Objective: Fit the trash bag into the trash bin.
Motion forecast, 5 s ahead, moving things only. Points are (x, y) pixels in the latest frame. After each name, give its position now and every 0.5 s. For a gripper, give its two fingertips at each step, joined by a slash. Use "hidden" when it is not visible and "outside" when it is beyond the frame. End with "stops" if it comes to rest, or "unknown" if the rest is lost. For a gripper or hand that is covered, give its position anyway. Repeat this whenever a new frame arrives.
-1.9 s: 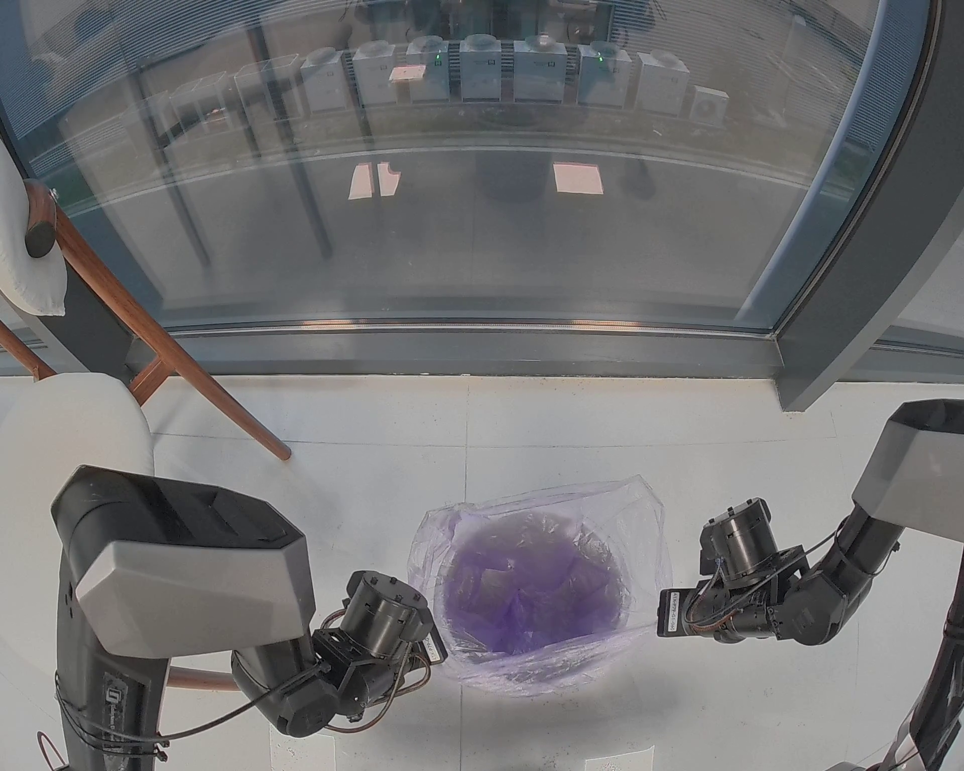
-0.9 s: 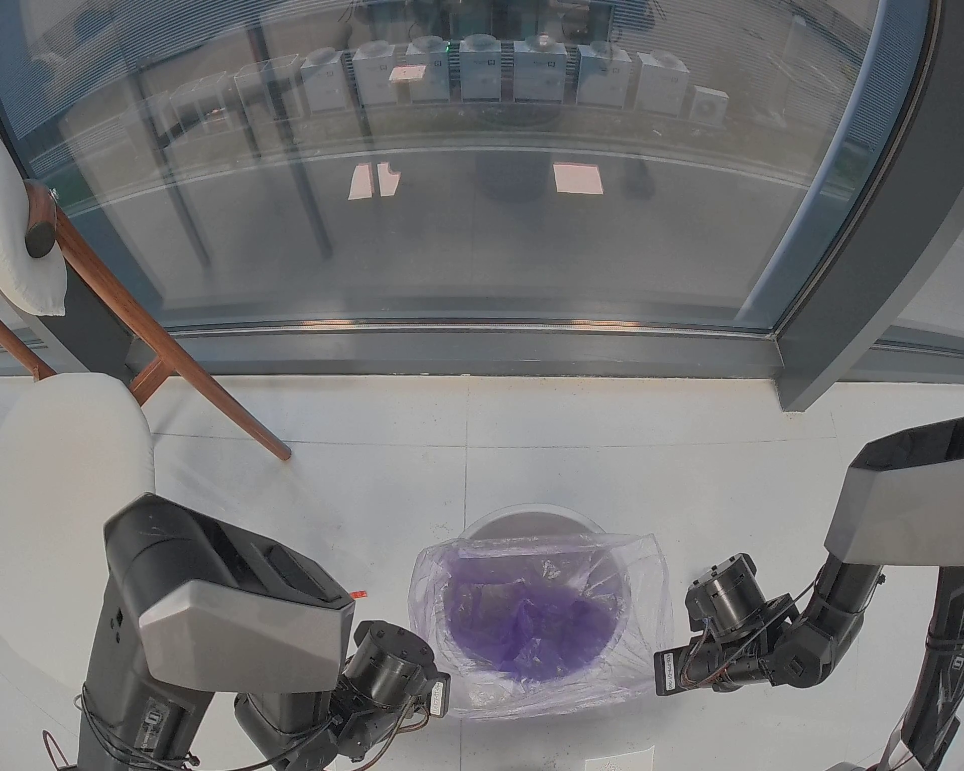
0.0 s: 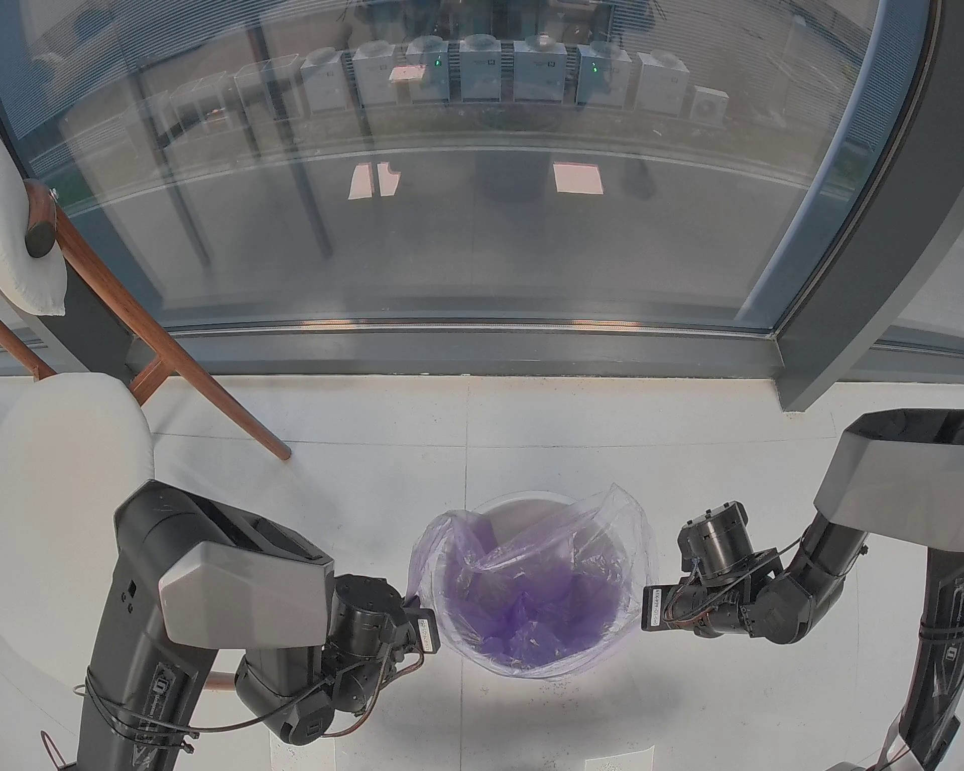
robot's left gripper: (409, 602)/(413, 602) (405, 607)/(412, 606) (367, 600)/(436, 592) (350, 586)/(420, 573) (398, 601)/(459, 573) (484, 644)/(487, 643) (494, 637)/(497, 636) (480, 515)/(482, 513) (452, 454)/(455, 452) (454, 490)/(456, 488) (453, 483)/(455, 480)
robot's right gripper: (651, 605)/(654, 605) (618, 582)/(682, 586) (626, 572)/(690, 577) (623, 550)/(686, 561) (596, 552)/(659, 572) (575, 598)/(578, 599) (546, 565)/(549, 566) (538, 515)/(541, 516) (596, 474)/(598, 475) (599, 489)/(602, 490) (600, 494)/(602, 496)

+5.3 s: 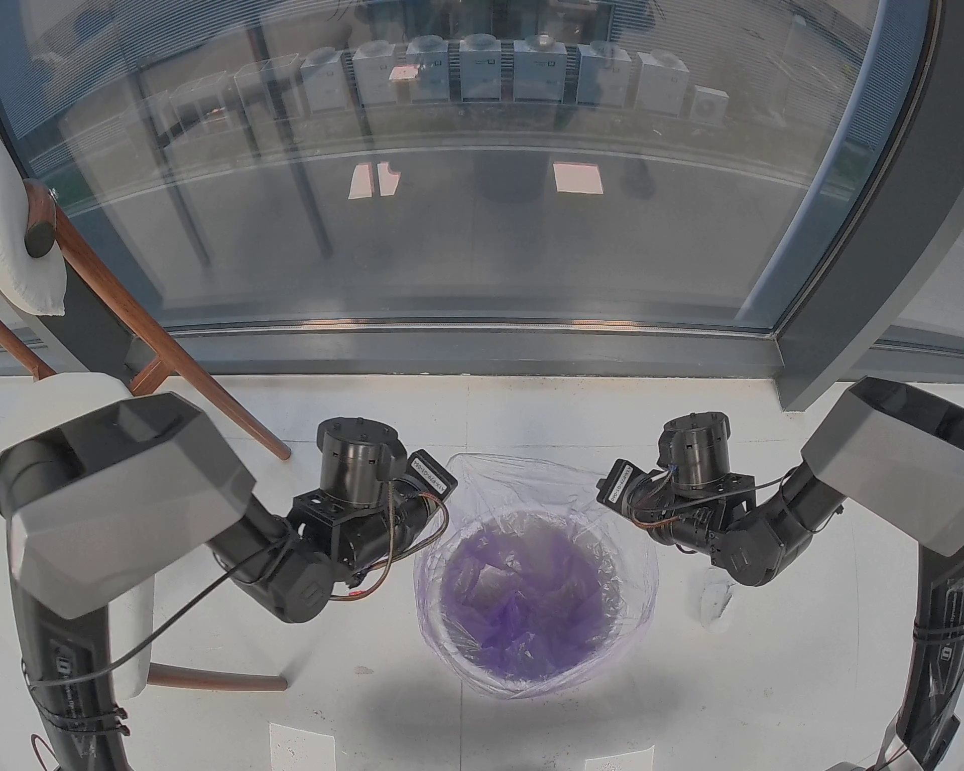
purple trash bag: (535, 577) (535, 577) (516, 571) (496, 566) (493, 544) (493, 518) (493, 497) stops
white round trash bin: (529, 593) (529, 593) (510, 590) (490, 586) (487, 563) (488, 535) (488, 512) stops
crumpled white paper: (712, 595) (712, 595) (701, 592) (689, 589) (685, 575) (684, 559) (682, 545) (682, 545) (682, 545) (682, 545) (683, 537)
robot's left gripper: (446, 483)/(448, 481) (395, 443)/(396, 439) (343, 424)/(342, 420) (314, 421)/(313, 416) (264, 391)/(262, 386) (253, 389)/(251, 385) (284, 442)/(228, 338) (285, 443)/(231, 340) (286, 449)/(233, 347) (282, 451)/(232, 351) (282, 454)/(234, 355)
robot's right gripper: (600, 486)/(602, 487) (687, 464)/(689, 466) (742, 485)/(776, 506) (709, 516)/(759, 535) (691, 531)/(742, 548) (685, 526)/(736, 543) (679, 525)/(729, 542) (674, 512)/(725, 528) (674, 514)/(724, 527) (669, 519)/(719, 531) (673, 524)/(721, 535)

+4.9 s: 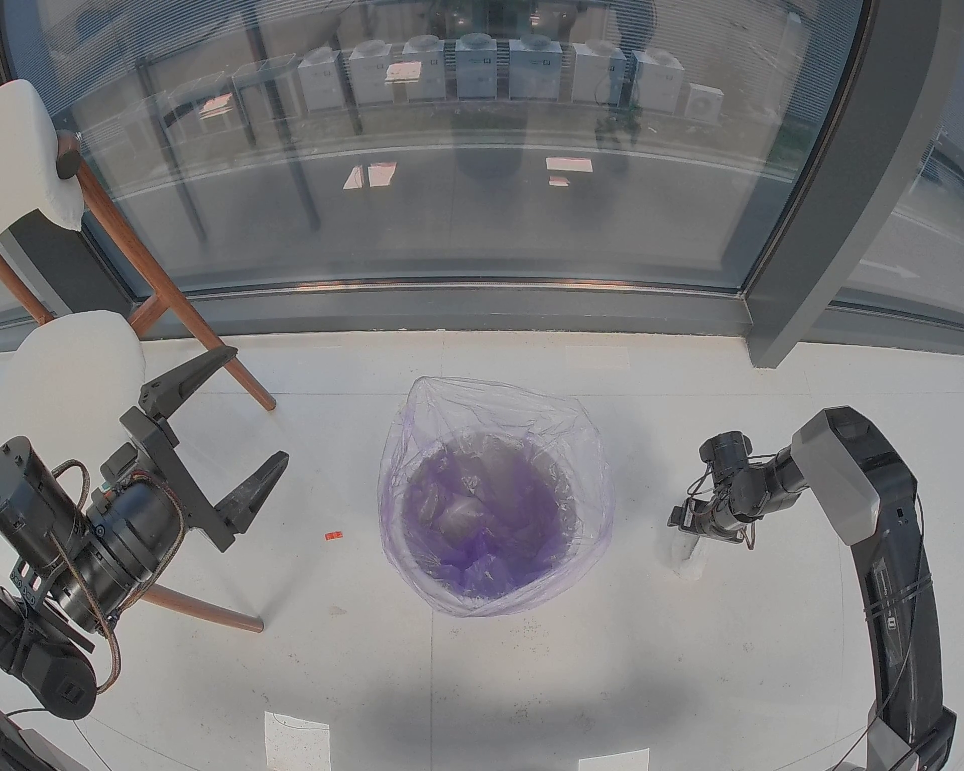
crumpled white paper: (682, 545) (687, 502) (692, 460) (644, 452) (560, 467) (476, 482) (480, 511) (484, 531) (475, 537) stops
robot's left gripper: (283, 454)/(234, 355) (282, 455)/(234, 356) (283, 456)/(236, 358) (279, 462)/(238, 366) (276, 463)/(228, 364) (269, 458)/(218, 358) (269, 467)/(218, 367) (270, 470)/(220, 370) (239, 451)/(185, 354) (120, 477)/(82, 417) (96, 596)/(122, 627)
robot's right gripper: (672, 525)/(722, 537) (695, 538)/(698, 539) (708, 473)/(711, 474) (645, 371)/(649, 373) (522, 432)/(527, 434) (482, 465)/(487, 466) (486, 483)/(490, 483) (491, 521)/(495, 521) (468, 489)/(533, 494) (640, 354)/(702, 379) (843, 425)/(886, 440)

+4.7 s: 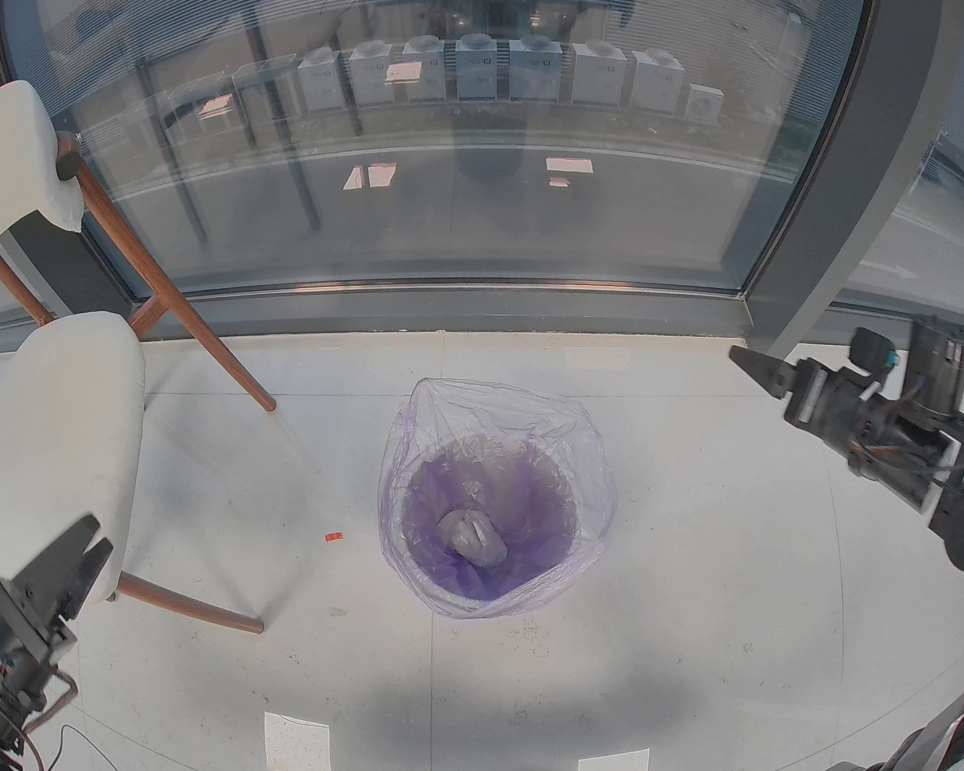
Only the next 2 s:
robot's left gripper: (110, 543)/(96, 521) (73, 607)/(115, 631) (48, 652)/(118, 675) (49, 650)/(115, 681) (47, 649)/(115, 683)
robot's right gripper: (736, 355)/(789, 383) (895, 480)/(933, 482) (898, 644)/(949, 608) (907, 644)/(957, 610) (907, 645)/(958, 609)

